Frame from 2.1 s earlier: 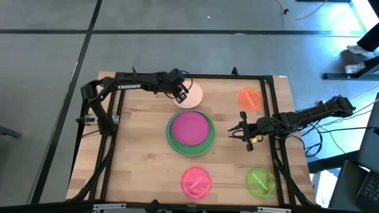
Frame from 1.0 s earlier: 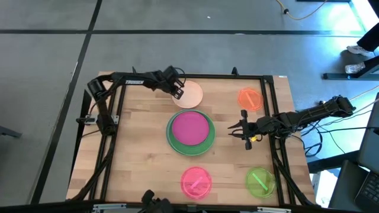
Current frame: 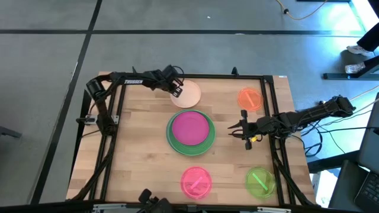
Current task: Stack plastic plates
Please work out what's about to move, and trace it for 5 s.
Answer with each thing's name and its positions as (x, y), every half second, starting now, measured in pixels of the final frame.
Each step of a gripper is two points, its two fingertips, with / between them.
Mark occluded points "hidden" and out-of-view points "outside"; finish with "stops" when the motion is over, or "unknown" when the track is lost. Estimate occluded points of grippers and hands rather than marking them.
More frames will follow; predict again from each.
pale pink plate: (185, 94) (186, 94) (185, 96) (185, 95) (187, 92) (191, 104) (192, 120) (191, 126) (190, 129) stops
robot's left gripper: (172, 87)/(175, 88) (172, 89)/(174, 91) (173, 90)/(174, 91) (173, 88)/(173, 88) (173, 81)/(173, 81) (182, 90)/(182, 90) (187, 107)/(187, 107) (185, 112)/(185, 112) (185, 113)/(186, 114) (187, 116)/(187, 120) (189, 143)/(189, 148)

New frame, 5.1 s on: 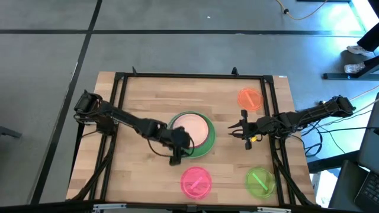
pale pink plate: (191, 130) (191, 130) (191, 129) (192, 128) (191, 129) (192, 127) (193, 125) (194, 123) stops
magenta plate: (190, 130) (190, 130) (191, 129) (192, 128) (191, 129) (192, 127) (193, 125) (194, 124) stops
large dark green plate: (191, 134) (191, 134) (192, 133) (194, 132) (193, 133) (194, 131) (195, 129) (196, 128) stops
large grey-blue plate: (190, 134) (190, 134) (190, 134) (191, 133) (191, 133) (191, 132) (192, 130) (193, 129) stops
robot's left gripper: (189, 149)/(189, 153) (186, 167)/(187, 170) (186, 171)/(187, 174) (186, 167)/(188, 171) (181, 165)/(180, 170) (180, 155)/(179, 159) (182, 158)/(182, 162) (187, 168)/(189, 171) (189, 168)/(190, 171) stops

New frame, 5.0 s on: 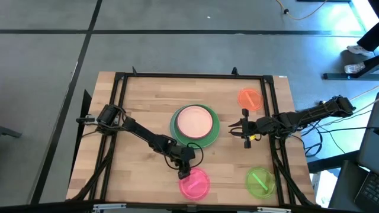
translucent pink plate: (194, 184) (197, 176) (196, 149) (196, 121) stops
robot's left gripper: (190, 170)/(190, 170) (194, 162)/(194, 162) (195, 138)/(195, 138) (190, 103)/(190, 103) (189, 108)/(190, 108) (189, 107)/(190, 107) (191, 108)/(192, 112) (196, 120)/(196, 125) (193, 133)/(193, 138) stops
robot's right gripper: (229, 132)/(229, 127) (229, 132)/(228, 127) (228, 128)/(228, 123) (228, 127)/(228, 122) (228, 127)/(228, 122) (228, 127)/(228, 122) (228, 121)/(229, 116) (233, 115)/(234, 111) (236, 105)/(239, 101) (241, 106)/(243, 103) (241, 106)/(244, 103)

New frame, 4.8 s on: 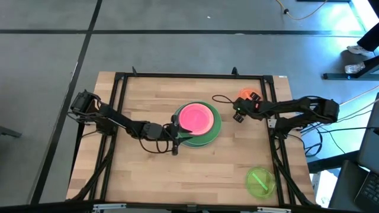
translucent orange plate: (250, 99) (250, 98) (245, 97) (230, 97) (213, 104) (197, 115) stops
robot's right gripper: (240, 106)/(243, 103) (242, 105)/(243, 104) (239, 105)/(239, 105) (228, 106)/(228, 106) (215, 117)/(215, 117) (206, 124)/(206, 124) (201, 126)/(201, 126) (201, 124)/(201, 124) (202, 127)/(202, 124) (210, 133)/(210, 128) (235, 149)/(234, 145)

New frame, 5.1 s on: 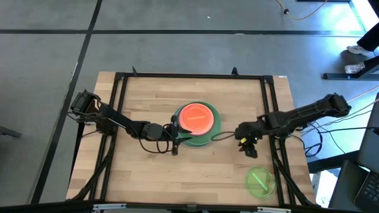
translucent lime green plate: (261, 182) (261, 182) (261, 182) (260, 182) (257, 182) (248, 179) (227, 156) (209, 126) (201, 114) (198, 116) (197, 116)
robot's right gripper: (239, 151)/(238, 147) (253, 165)/(252, 161) (252, 168)/(251, 164) (252, 171)/(251, 167) (252, 169)/(252, 169) (247, 166)/(247, 166) (230, 146)/(230, 146) (216, 112)/(217, 112) (207, 103)/(207, 103) (205, 105)/(205, 105) (204, 107)/(204, 106)

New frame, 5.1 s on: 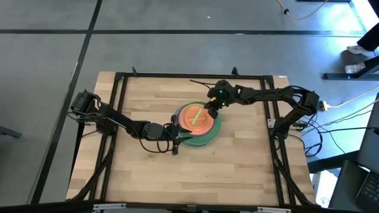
robot's left gripper: (192, 132)/(193, 137) (192, 132)/(193, 137) (186, 121)/(186, 125) (178, 117)/(178, 117) (166, 113)/(166, 113) (157, 113)/(157, 113) (154, 112)/(154, 112) (151, 113)/(151, 113) (150, 112)/(150, 113) (150, 111)/(150, 111) (150, 114)/(150, 114)
robot's right gripper: (204, 107)/(205, 106) (208, 103)/(208, 99) (218, 98)/(218, 94) (222, 100)/(224, 96) (230, 99)/(230, 98) (233, 101)/(233, 101) (233, 104)/(233, 104) (235, 105)/(235, 105) (235, 109)/(235, 109) (234, 119)/(234, 119) (237, 119)/(237, 119)

